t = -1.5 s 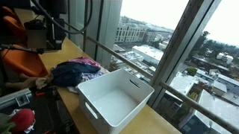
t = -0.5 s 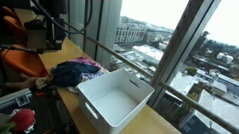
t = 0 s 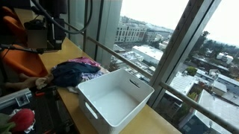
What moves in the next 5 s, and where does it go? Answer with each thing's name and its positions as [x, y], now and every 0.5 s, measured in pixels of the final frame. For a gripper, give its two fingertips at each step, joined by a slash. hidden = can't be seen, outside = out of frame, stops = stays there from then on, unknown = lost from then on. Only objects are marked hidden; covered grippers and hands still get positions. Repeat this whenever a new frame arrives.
dark blue garment: [72, 73] [72, 73] [72, 73] [72, 73] [72, 74] [72, 74] [71, 74] [70, 70] [73, 61] [96, 48] [115, 28]
purple checkered garment: [86, 73] [86, 73] [86, 73] [86, 73] [86, 73] [86, 74] [86, 74] [85, 72] [86, 68] [100, 60] [115, 49]
gripper: [58, 49]/[53, 41] [58, 49]/[53, 41] [65, 43]/[56, 38] [72, 42]/[61, 39] [73, 59]/[63, 55] [75, 71]/[65, 67] [73, 73]/[67, 71] [68, 62]/[66, 62] [78, 45]/[76, 45] [101, 26]/[99, 26] outside

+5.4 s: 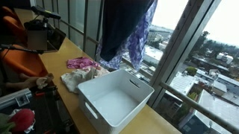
dark blue garment: [124, 16] [139, 14] [143, 28] [126, 47] [111, 69] [109, 87] [107, 100] stops
purple checkered garment: [129, 40] [147, 43] [144, 58] [127, 76] [116, 92] [114, 100] [113, 105] stops
gripper: outside outside outside [135, 12]/[132, 13] [117, 41]/[114, 41] [108, 55]/[101, 55] [92, 49]/[79, 48] [69, 49]/[56, 48] [68, 60]/[55, 59] [84, 69]/[72, 68] [90, 79]/[78, 77]

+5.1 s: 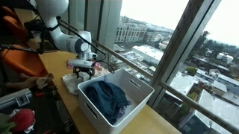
off-white towel: [79, 82] [79, 83] [80, 83] [85, 73] [90, 61] [101, 45] [112, 40] [108, 49] [99, 74] [93, 85] [95, 87]
gripper: [90, 80]/[79, 78] [88, 84]/[80, 82] [85, 83]/[84, 82] [87, 69]/[85, 69] [94, 46]/[92, 46] [109, 13]/[107, 14] outside [116, 25]/[114, 25] [105, 58]/[103, 58] [97, 71]/[95, 71] [102, 74]/[100, 74]

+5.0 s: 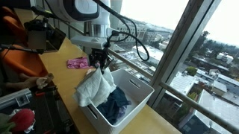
off-white towel: [95, 87] [100, 90] [105, 92] [109, 97] stops
pale pink cloth: [98, 73] [98, 73] [98, 73] [98, 73] [98, 73] [98, 73] [98, 74] [98, 74] [99, 75] [100, 74] [105, 66]
gripper: [102, 74]/[100, 74] [118, 78]/[117, 78] [120, 85]/[118, 85] [122, 79]/[113, 77] [103, 54]/[91, 53] [97, 56]/[86, 55] [104, 71]/[94, 70] [105, 82]/[96, 80] [103, 83]/[98, 82] [100, 80]/[99, 80] [105, 62]/[105, 62]

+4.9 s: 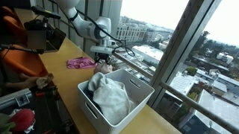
pale pink cloth: [103, 71] [112, 54] [120, 56] [129, 59] [119, 88] [119, 93] stops
magenta cloth: [83, 63] [83, 63] [83, 63] [83, 63] [83, 63] [83, 63] [83, 63] [83, 63] [83, 63] [85, 62] [88, 62]
gripper: [103, 68]/[103, 68] [114, 45]/[114, 45] [139, 31]/[139, 31] [134, 45]/[134, 45] [127, 55]/[121, 54] [114, 40]/[102, 40] [88, 38]/[77, 37] [85, 47]/[75, 45] [89, 60]/[81, 58] [90, 66]/[83, 64] [90, 63]/[88, 63]

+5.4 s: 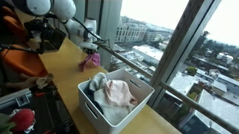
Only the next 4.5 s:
magenta cloth: [90, 61] [91, 55] [95, 53] [103, 55] [114, 58] [119, 66] [116, 76] [114, 80] stops
gripper: [91, 57]/[90, 57] [92, 50]/[91, 50] [95, 45]/[93, 45] [102, 45]/[101, 45] [120, 47]/[118, 47] [122, 57]/[120, 56] [119, 68]/[117, 68] [117, 75]/[112, 73] [117, 54]/[106, 52] [94, 44]/[82, 43]

